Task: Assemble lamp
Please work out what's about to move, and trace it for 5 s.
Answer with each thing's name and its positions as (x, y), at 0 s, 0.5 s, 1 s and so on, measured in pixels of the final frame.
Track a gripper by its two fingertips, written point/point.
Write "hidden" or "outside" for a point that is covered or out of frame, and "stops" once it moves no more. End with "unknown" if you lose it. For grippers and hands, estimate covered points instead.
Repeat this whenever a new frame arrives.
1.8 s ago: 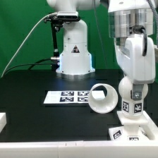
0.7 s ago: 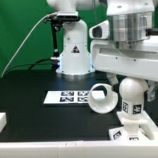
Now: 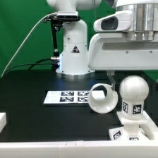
gripper: (119, 90)/(153, 90) (118, 93)/(146, 92) (118, 92)/(146, 93) (123, 90)/(142, 96) (129, 90)/(140, 97) (139, 90)/(134, 98) (132, 89)/(144, 98) (126, 90)/(149, 97) (119, 92)/(153, 93) (120, 95)/(152, 95) (122, 95)/(149, 95)

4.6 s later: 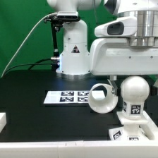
white lamp bulb: (135, 97) (135, 97) (134, 97) (132, 97) (131, 96) (131, 96) stops
gripper: (120, 95)/(151, 94) (122, 95)/(149, 95) (124, 94)/(149, 98) (126, 93)/(145, 99) (138, 93)/(135, 100) (141, 93)/(136, 99) (141, 92)/(136, 100) (143, 75)/(143, 82) (140, 65)/(147, 69) (139, 62)/(149, 64) (116, 59)/(145, 57)

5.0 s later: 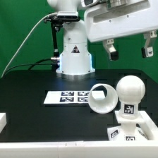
gripper: (116, 59)/(145, 57) (108, 63)/(140, 59) (87, 72)/(117, 69) (80, 75)/(107, 74) (76, 79)/(102, 78) (70, 83)/(93, 86) (70, 87)/(94, 87) (68, 91)/(92, 92) (70, 91)/(92, 97) (70, 92)/(92, 97) (74, 93)/(97, 96)

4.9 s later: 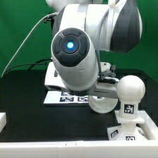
white lamp shade: (103, 98) (98, 98) (98, 96) (94, 92) (86, 86) (74, 86) (63, 85) (62, 90) (67, 96) (66, 100) (61, 104)
gripper: (74, 93)/(98, 96) (80, 94)/(90, 95) (84, 95)/(85, 95) (78, 91)/(79, 91) (74, 89)/(75, 89) (58, 86)/(59, 85) (62, 87)/(63, 87) (67, 90)/(68, 90) (79, 97)/(79, 97) (85, 100)/(84, 100) (82, 101)/(81, 101)

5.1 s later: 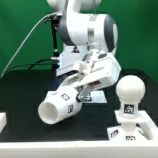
white lamp shade: (60, 105) (57, 106) (53, 108) (52, 108) (52, 108) (51, 108) (50, 108) (50, 108) (52, 108) stops
gripper: (79, 101)/(78, 101) (75, 101)/(72, 102) (81, 99)/(63, 103) (86, 94)/(66, 98) (93, 78)/(73, 84) (82, 62)/(61, 69) (70, 68)/(48, 72) (75, 54)/(61, 63) (70, 60)/(62, 61) (57, 69)/(64, 60) (48, 72)/(58, 58)

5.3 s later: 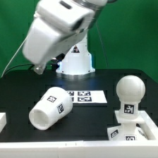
gripper: (39, 70)/(58, 60) (33, 71)/(57, 61) (21, 75)/(52, 66) (17, 75)/(46, 67) (13, 80)/(42, 78) (16, 79)/(42, 83) (12, 82)/(38, 85) (4, 93)/(30, 97) (3, 96)/(29, 99) (11, 102)/(34, 108) (10, 103)/(33, 110)

